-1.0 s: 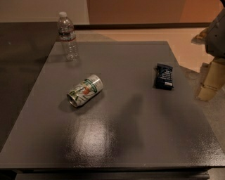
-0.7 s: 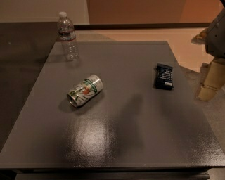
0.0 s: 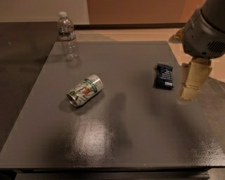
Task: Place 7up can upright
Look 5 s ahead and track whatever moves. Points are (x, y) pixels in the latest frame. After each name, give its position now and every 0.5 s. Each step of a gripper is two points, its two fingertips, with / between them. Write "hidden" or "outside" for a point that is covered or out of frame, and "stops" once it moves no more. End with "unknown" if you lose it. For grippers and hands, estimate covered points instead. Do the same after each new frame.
7up can: (85, 91) (85, 91) (85, 91) (85, 91) (85, 91) (85, 91) (85, 91) (86, 93) (85, 91) (84, 81) (84, 74)
robot gripper: (183, 103)/(170, 41) (143, 100)/(124, 41) (122, 99)/(96, 45) (111, 101)/(77, 54) (107, 104)/(69, 63) (106, 107)/(67, 71) (101, 110)/(70, 84) (93, 107)/(74, 89) (88, 103)/(73, 87) (85, 94)/(72, 76) (82, 86)/(73, 67)

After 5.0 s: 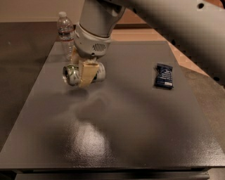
7up can: (84, 74) (84, 75) (82, 76) (81, 78) (81, 79) (83, 80) (85, 81) (86, 82) (86, 83) (87, 85) (87, 86)
robot gripper: (82, 86)/(73, 67) (80, 85)/(74, 66) (77, 85)/(74, 66) (74, 86)/(73, 67) (75, 87)/(75, 67) (76, 87)/(77, 67) (78, 86)/(80, 68) (79, 86)/(82, 68) (79, 88)/(83, 70) (79, 90)/(84, 72) (80, 91)/(84, 73)

